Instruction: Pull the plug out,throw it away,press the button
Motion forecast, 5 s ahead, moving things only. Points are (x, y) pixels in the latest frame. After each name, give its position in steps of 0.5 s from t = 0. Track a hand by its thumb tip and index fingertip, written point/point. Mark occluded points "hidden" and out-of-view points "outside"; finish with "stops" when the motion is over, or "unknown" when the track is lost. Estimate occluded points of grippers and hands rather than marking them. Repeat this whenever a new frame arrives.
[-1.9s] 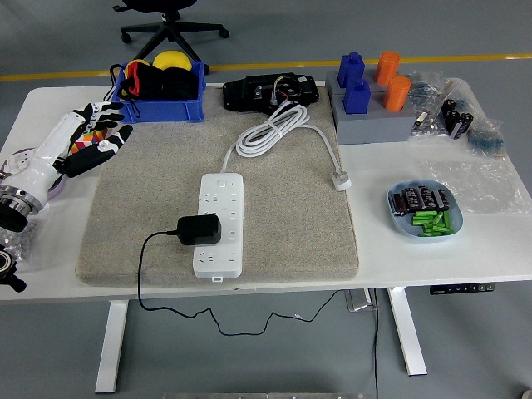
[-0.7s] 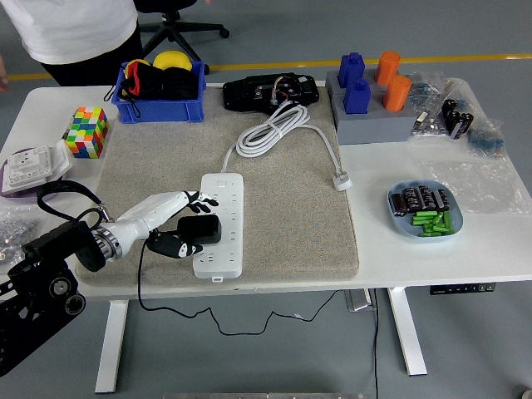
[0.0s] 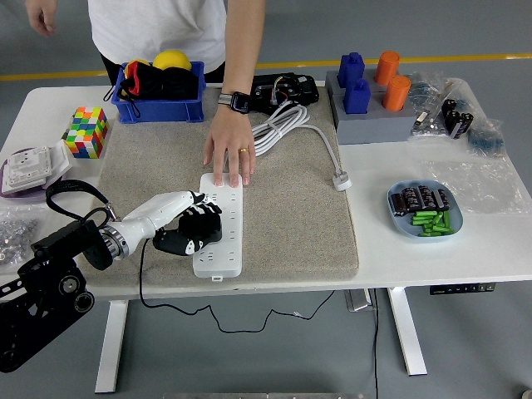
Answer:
black power adapter plug: (200, 229) (202, 212) (163, 195) (157, 203) (151, 208) stops
white and black robot hand: (201, 244)/(219, 210) (204, 226)/(211, 194) (167, 208)/(172, 178) (161, 213)/(169, 183) (166, 212)/(171, 165) (198, 209)/(200, 155) (215, 200)/(219, 156) (217, 204)/(221, 167) (220, 209)/(224, 175) (219, 212)/(223, 180) (220, 209)/(220, 180)
human hand with watch and ring on the right: (206, 164)/(218, 185) (211, 160)/(217, 185) (211, 155)/(214, 180) (212, 162)/(219, 182) (214, 162)/(220, 183) (214, 161)/(220, 183) (213, 156)/(224, 178) (212, 159)/(221, 182) (217, 156)/(224, 175) stops
human hand on the left: (52, 30)/(48, 36) (86, 22)/(84, 27) (91, 35)/(89, 42) (90, 50)/(87, 58) (90, 52)/(88, 59) (93, 52)/(91, 58) (94, 54)/(91, 61) stops

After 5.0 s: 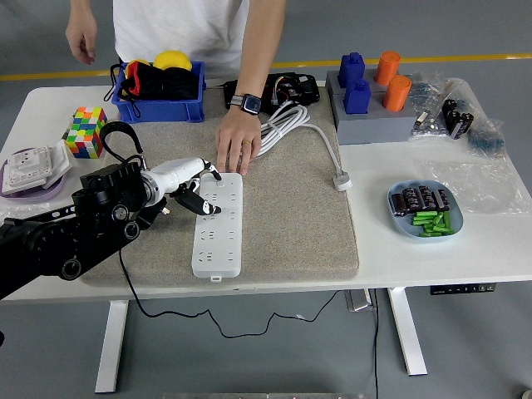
white and black robot hand: (220, 209)/(220, 180) (222, 205)/(221, 180) (223, 204)/(221, 182) (225, 204)/(224, 183) (226, 203)/(224, 184) (225, 203)/(224, 184) (222, 202)/(222, 184) (224, 191)/(223, 174) (232, 150)/(230, 129) (180, 118)/(160, 90) (113, 123)/(99, 96)
human hand with watch and ring on the right: (219, 155)/(221, 172) (219, 155)/(221, 172) (219, 155)/(221, 172) (219, 155)/(221, 172) (219, 155)/(221, 172) (219, 155)/(221, 172) (218, 155)/(220, 172) (219, 155)/(221, 172) (218, 155)/(220, 172) (203, 63)/(215, 67) outside

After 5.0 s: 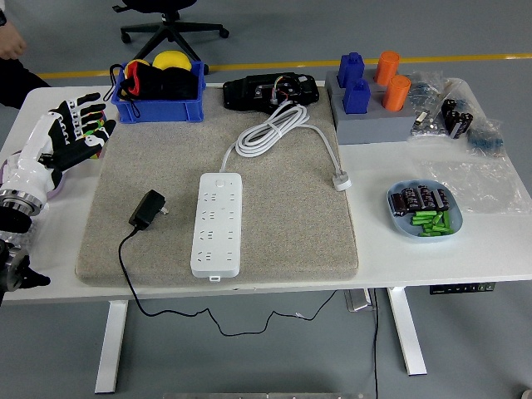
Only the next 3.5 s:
white and black robot hand: (113, 123)/(99, 96) (105, 136)/(88, 110) (100, 135)/(83, 106) (97, 136)/(81, 106) (100, 131)/(82, 101) (100, 131)/(82, 100) (99, 130)/(81, 97) (97, 127)/(79, 94)

